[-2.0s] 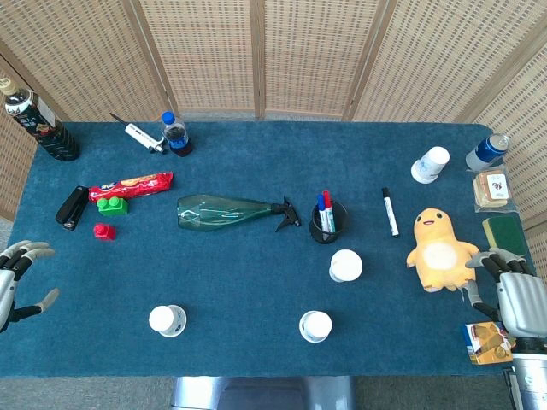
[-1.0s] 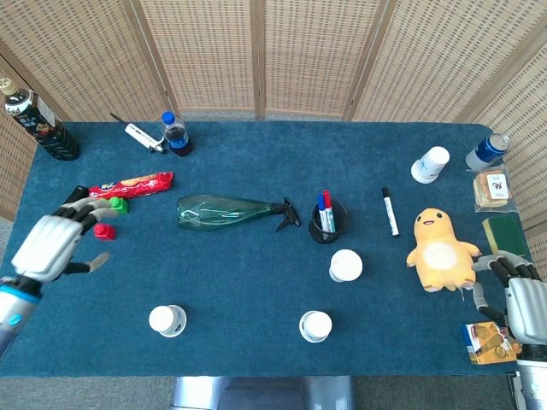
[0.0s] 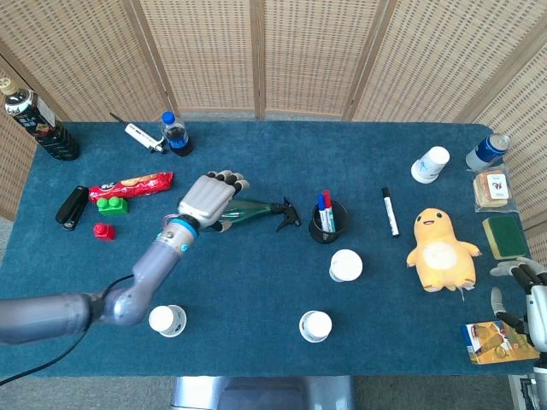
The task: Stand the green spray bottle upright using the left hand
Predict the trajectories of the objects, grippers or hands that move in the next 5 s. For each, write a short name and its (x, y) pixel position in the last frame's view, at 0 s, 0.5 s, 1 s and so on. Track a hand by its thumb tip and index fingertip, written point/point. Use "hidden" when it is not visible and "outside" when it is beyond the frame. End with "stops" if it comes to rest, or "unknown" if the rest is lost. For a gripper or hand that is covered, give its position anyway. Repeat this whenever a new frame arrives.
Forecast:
green spray bottle: (231, 213) (231, 213) (231, 213) (230, 212) (230, 206) (234, 191) (219, 194) (216, 196) (226, 198) (232, 200) (230, 201)
left hand: (229, 224)/(249, 184) (245, 223)/(263, 185) (252, 224)/(269, 190) (250, 224)/(264, 193) (250, 212)/(259, 181) (251, 193)/(247, 159) (235, 190)/(224, 155) (231, 195)/(219, 160) (238, 198)/(226, 163) (244, 200)/(232, 165) (243, 201)/(230, 167)
right hand: (496, 290)/(491, 272) (506, 291)/(503, 274) (518, 294)/(515, 276) (526, 295)/(523, 277) (522, 291)/(519, 273) (511, 288)/(508, 270) (503, 286)/(499, 268) (503, 286)/(500, 268) (505, 287)/(502, 269) (503, 285)/(499, 267) (501, 285)/(497, 267)

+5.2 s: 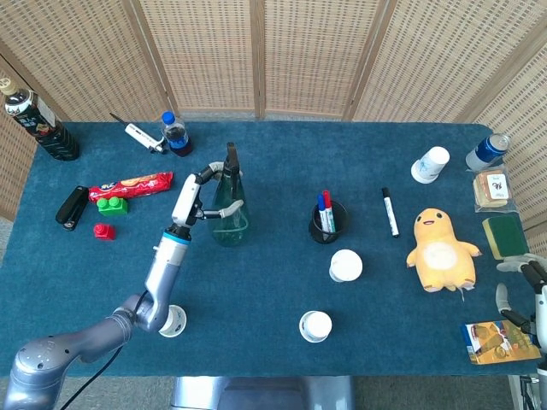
green spray bottle: (230, 202) (215, 203) (207, 209) (209, 219) (209, 228) (205, 234) (200, 240) (198, 243) (197, 245) (197, 247) (202, 250)
left hand: (242, 202)/(229, 167) (226, 203)/(213, 169) (217, 209)/(205, 176) (218, 220)/(207, 185) (217, 229)/(207, 193) (213, 238)/(205, 203) (207, 245)/(206, 211) (200, 246)/(208, 208) (193, 245)/(206, 203) (185, 248)/(203, 200) (183, 249)/(205, 200)

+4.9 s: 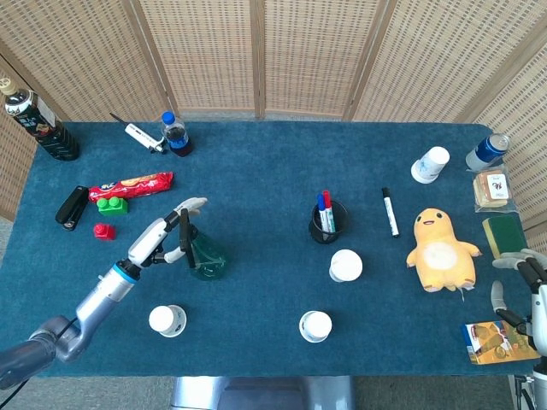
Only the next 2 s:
left hand: (185, 249)/(206, 200) (178, 246)/(199, 199) (149, 249)/(163, 205) (95, 262)/(98, 228) (53, 280)/(44, 247)
right hand: (497, 282)/(493, 263) (494, 281)/(491, 262) (486, 275)/(481, 257) (480, 270)/(475, 253) (479, 272)/(473, 255)

